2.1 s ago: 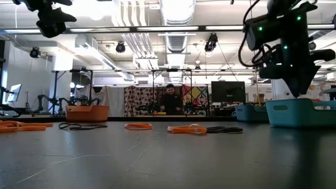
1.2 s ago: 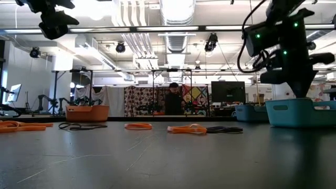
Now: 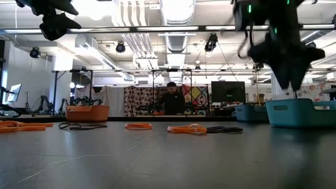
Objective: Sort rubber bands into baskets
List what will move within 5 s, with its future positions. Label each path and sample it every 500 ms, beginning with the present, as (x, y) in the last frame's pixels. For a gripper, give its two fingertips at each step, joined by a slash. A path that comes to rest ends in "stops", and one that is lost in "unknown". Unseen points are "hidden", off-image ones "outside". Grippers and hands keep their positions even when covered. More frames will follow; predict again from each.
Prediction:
orange rubber band: hidden hidden hidden hidden hidden hidden hidden (284, 80) (295, 90) hidden hidden
left gripper: (81, 27)/(79, 13) (89, 22)/(86, 8) (93, 22)/(90, 8) (95, 23)/(92, 10) (97, 23)/(93, 9) (101, 14)/(97, 5) (105, 0)/(102, 0) stops
right gripper: (284, 89)/(296, 91) outside outside outside outside outside (313, 62)/(317, 62) (265, 71)/(271, 70) (276, 87)/(281, 87) (261, 80)/(270, 81) (249, 74)/(261, 76)

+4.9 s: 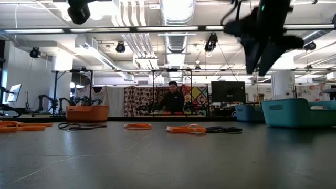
left gripper: (105, 0)/(102, 0) outside outside outside outside outside outside outside outside (124, 45)/(124, 34) (112, 33)/(109, 21)
right gripper: (249, 74)/(261, 76) outside outside outside outside outside (283, 73)/(287, 73) (275, 74)/(280, 75) (265, 76)/(271, 77) (255, 78)/(263, 80) (197, 80)/(204, 86)

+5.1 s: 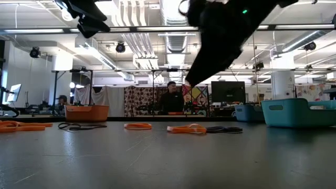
orange rubber band: (187, 129) (187, 129) (187, 129) (186, 129) (246, 62) hidden hidden hidden hidden hidden hidden
left gripper: (110, 30)/(107, 19) (104, 27)/(100, 16) (104, 28)/(101, 17) (94, 18)/(88, 5) (88, 13)/(82, 1) outside outside outside outside outside outside
right gripper: (186, 80)/(192, 87) (169, 116)/(176, 119) (170, 132)/(181, 128) (175, 132)/(179, 130) (239, 65)/(243, 65) (264, 85)/(269, 85) (289, 105)/(295, 105) (303, 113)/(310, 113) (264, 108)/(274, 110) (174, 109)/(186, 113) (142, 119)/(157, 119)

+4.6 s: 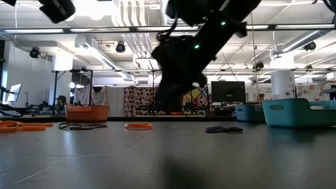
orange rubber band: (138, 127) (139, 126) (140, 126) (173, 110) (223, 87) hidden hidden hidden hidden hidden hidden
orange rubber band: (29, 128) (29, 128) (29, 128) (29, 128) (29, 128) (29, 128) (29, 128) (29, 128) (29, 128) (31, 128) (78, 111)
left gripper: outside outside outside outside outside outside (94, 13)/(83, 4) (54, 66)/(54, 63) (35, 106)/(39, 105) (28, 129)/(32, 129) (77, 114)/(80, 112)
right gripper: (156, 109)/(168, 114) (139, 121)/(155, 121) (132, 128)/(145, 126) (170, 108)/(174, 107) (248, 89)/(250, 89) (284, 109)/(291, 109) (268, 108)/(279, 109) (241, 49)/(250, 57) outside outside outside

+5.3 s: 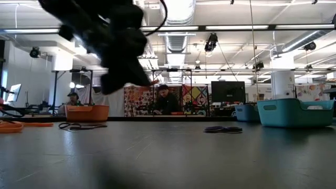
orange rubber band: (147, 85) (164, 119) (167, 126) (166, 126) (166, 126) (221, 112) (290, 95) hidden hidden hidden hidden
left gripper: (148, 86)/(151, 84) (168, 120)/(171, 118) (152, 106)/(158, 99) (127, 96)/(134, 86) (77, 98)/(85, 87) (50, 87)/(56, 80) (29, 73)/(33, 70) outside outside (10, 130)/(18, 128) (11, 131)/(18, 128)
right gripper: outside (225, 58)/(232, 64) (194, 85)/(199, 89) (177, 120)/(180, 121) (172, 128)/(176, 128) (226, 113)/(229, 113) (295, 94)/(297, 94) (286, 85)/(289, 85) (278, 75)/(281, 75) (244, 38)/(248, 44) (224, 34)/(228, 39)

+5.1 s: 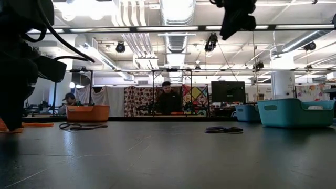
orange rubber band: (9, 126) (32, 122) (86, 114) (160, 110) (179, 119) (175, 121) (173, 120) (202, 94) (238, 61) hidden hidden
left gripper: (12, 131)/(18, 129) (39, 117)/(45, 115) (91, 103)/(95, 101) (158, 103)/(161, 100) (175, 120)/(178, 117) (168, 126)/(172, 123) (165, 127)/(171, 124) (141, 100)/(146, 94) (112, 65)/(115, 57) (96, 78)/(100, 73) (80, 91)/(85, 89)
right gripper: (220, 35)/(224, 40) (196, 42)/(199, 47) (183, 43)/(186, 48) (194, 54)/(196, 58) (195, 85)/(199, 90) (181, 104)/(184, 108) (174, 122)/(178, 125) (204, 99)/(207, 100) (242, 65)/(245, 65) (256, 72)/(261, 73) (270, 79)/(276, 80)

